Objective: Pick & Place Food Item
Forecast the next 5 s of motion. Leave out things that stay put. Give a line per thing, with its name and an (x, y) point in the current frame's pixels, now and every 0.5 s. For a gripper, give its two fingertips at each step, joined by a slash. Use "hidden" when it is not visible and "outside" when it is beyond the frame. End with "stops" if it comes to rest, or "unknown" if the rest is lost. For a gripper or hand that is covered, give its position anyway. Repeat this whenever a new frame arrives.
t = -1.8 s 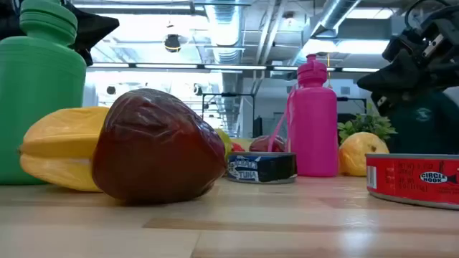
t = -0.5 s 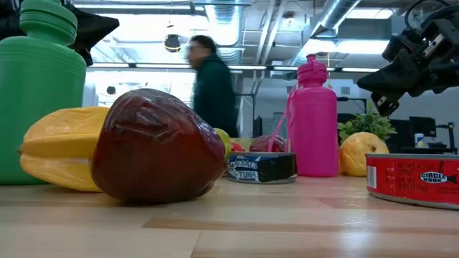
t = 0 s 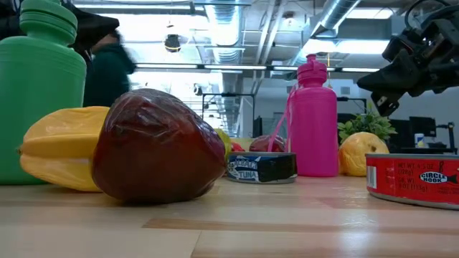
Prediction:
robot's left gripper: (119, 24)/(119, 24) (112, 5)/(112, 5) (109, 1)/(109, 1) outside outside outside outside (80, 25)/outside (81, 47)/(36, 2) (84, 50)/(44, 15) (77, 52)/(50, 30)

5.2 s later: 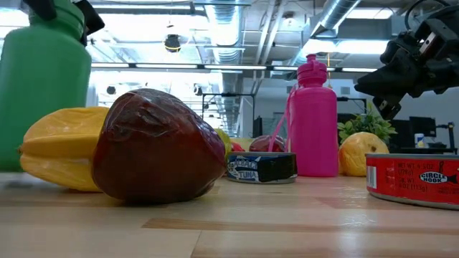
green water bottle: (44, 84) (118, 23) (168, 28) (183, 52) (172, 89) (164, 119) hidden hidden hidden hidden hidden
robot's left gripper: (80, 45)/(54, 20) outside (162, 1)/outside (171, 32)/(181, 25) (164, 71)/(175, 69) (165, 95)/(176, 95) (160, 104)/(172, 104) (163, 110)/(175, 109) stops

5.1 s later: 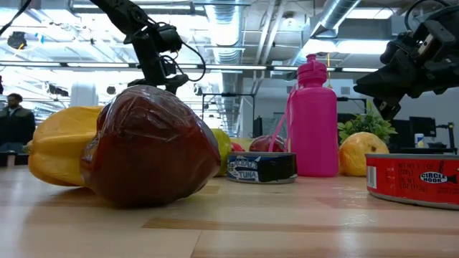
robot's left gripper: (161, 108)/(173, 108) (160, 108)/(175, 107) (161, 87)/(176, 86) (190, 33)/(199, 20) (252, 14)/outside (297, 38)/(304, 18) (312, 54)/(325, 36) (309, 64)/(321, 46) (313, 77)/(326, 62) (312, 85)/(323, 72) (313, 82)/(322, 72)

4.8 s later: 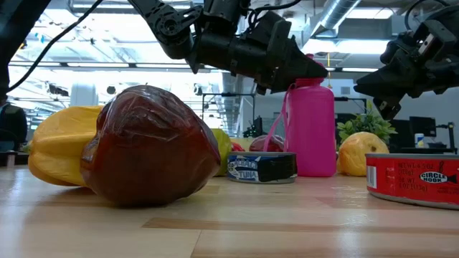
pink water bottle: (311, 119) (310, 116) (268, 96) (226, 77) (209, 85) (213, 101) (215, 114) (213, 123) (211, 132) stops
robot's left gripper: (313, 82)/(323, 71) (314, 75)/(323, 64) (279, 20)/(290, 7) (220, 27)/(233, 25) (209, 61)/(223, 60) (211, 80)/(225, 80) (203, 78)/(217, 74) (208, 91)/(221, 89) (207, 102)/(220, 100) (208, 106)/(221, 104) (207, 106)/(220, 105)

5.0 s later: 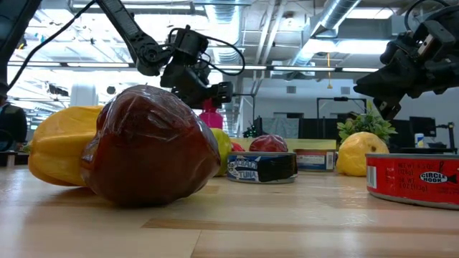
robot's left gripper: (207, 106)/(220, 105) (209, 109)/(221, 108) (210, 107)/(222, 106) (210, 109)/(223, 108) (208, 110)/(226, 108) (208, 95)/(227, 94) (200, 25)/(216, 15) outside outside outside (110, 3)/(110, 3)
robot's right gripper: (355, 87)/(353, 91) (355, 87)/(353, 91) (355, 87)/(353, 91) (355, 87)/(353, 91) (355, 87)/(353, 91) (355, 87)/(353, 91) (355, 87)/(353, 91) (355, 86)/(353, 90) (343, 54)/(343, 54) (333, 70)/(334, 74) (353, 82)/(352, 96)

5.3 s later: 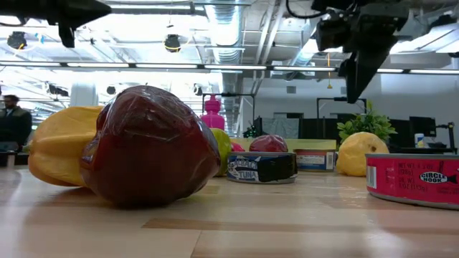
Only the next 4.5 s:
round yellow fruit: (363, 155) (363, 155) (363, 155) (363, 155) (363, 155) (363, 155) (360, 146) (344, 113) hidden hidden
robot's left gripper: (112, 10)/(112, 10) (112, 31)/(112, 31) (117, 72)/(117, 72) (120, 72)/(120, 72) stops
robot's right gripper: (358, 93)/(350, 105) (361, 120)/(353, 128) (354, 124)/(345, 130) (356, 126)/(342, 131) (362, 150)/(347, 151) (360, 156)/(347, 156) (360, 153)/(351, 156) (323, 68)/(316, 93) outside outside

